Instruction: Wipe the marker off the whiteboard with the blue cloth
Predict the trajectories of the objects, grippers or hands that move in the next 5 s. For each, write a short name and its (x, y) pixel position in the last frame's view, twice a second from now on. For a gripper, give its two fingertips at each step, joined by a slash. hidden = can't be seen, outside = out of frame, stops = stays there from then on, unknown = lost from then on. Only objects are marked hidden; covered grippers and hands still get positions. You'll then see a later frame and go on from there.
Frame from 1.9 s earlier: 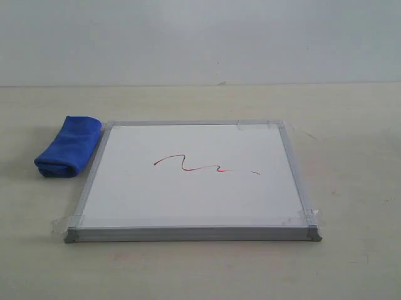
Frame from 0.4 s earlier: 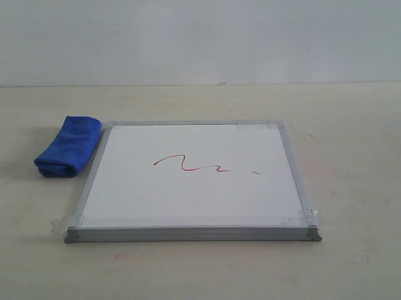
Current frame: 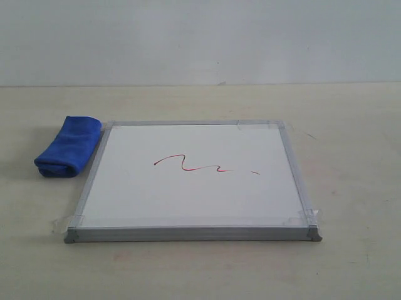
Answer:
blue cloth: (70, 146) (70, 146) (70, 146) (70, 146) (70, 146) (70, 146) (70, 147) (70, 145) (80, 113) (112, 110) (155, 138)
robot's left gripper: outside outside (3, 20)/(6, 20) (37, 25)/(40, 25) (56, 69)/(58, 69) (59, 116)/(74, 115) (45, 139)/(84, 137) (62, 147)/(89, 144) (65, 96)/(70, 96) (122, 114)/(126, 114) (171, 151)/(175, 151)

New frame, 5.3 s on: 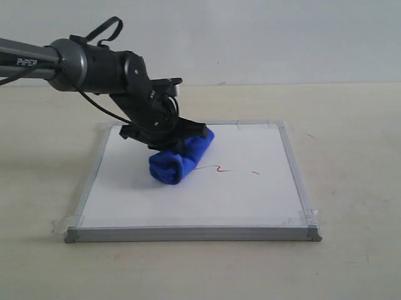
blue cloth: (181, 156) (152, 154) (157, 153) (185, 158) (218, 164) (223, 165) (211, 154) (236, 157) (270, 154) (295, 128) (291, 138)
robot's left gripper: (180, 155)/(184, 155) (142, 158)/(146, 158) (122, 151)/(126, 150) (212, 171)/(216, 172) (173, 161)/(177, 160) (250, 179)/(254, 179) (207, 160)/(211, 160) (242, 158)/(246, 158) (224, 149)/(227, 148) (294, 132)/(298, 128) (306, 157)/(309, 155)

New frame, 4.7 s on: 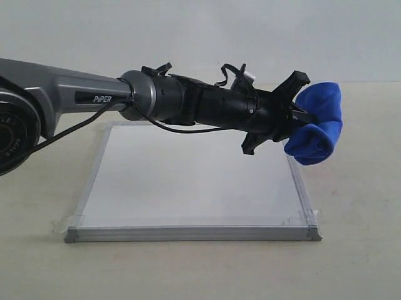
blue cloth: (316, 123) (274, 148) (304, 134) (313, 153) (322, 158) (327, 168) (324, 167) stops
robot's left gripper: (319, 128)/(322, 124) (274, 150)/(278, 148) (299, 131)/(302, 128) (310, 149)/(313, 146) (322, 158)/(325, 155) (315, 168)/(337, 143) (305, 94)/(316, 79) (311, 42)/(313, 41) outside (191, 15)/(194, 16) (87, 72)/(89, 73)

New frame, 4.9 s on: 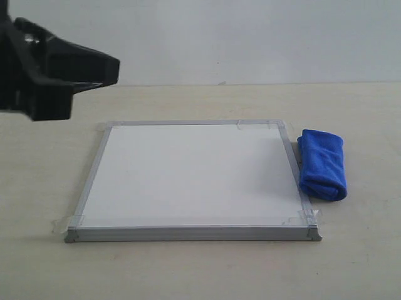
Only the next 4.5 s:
robot's left gripper: (108, 67)/(111, 68) (11, 45)/(14, 46) outside/(2, 81) outside outside outside outside stops

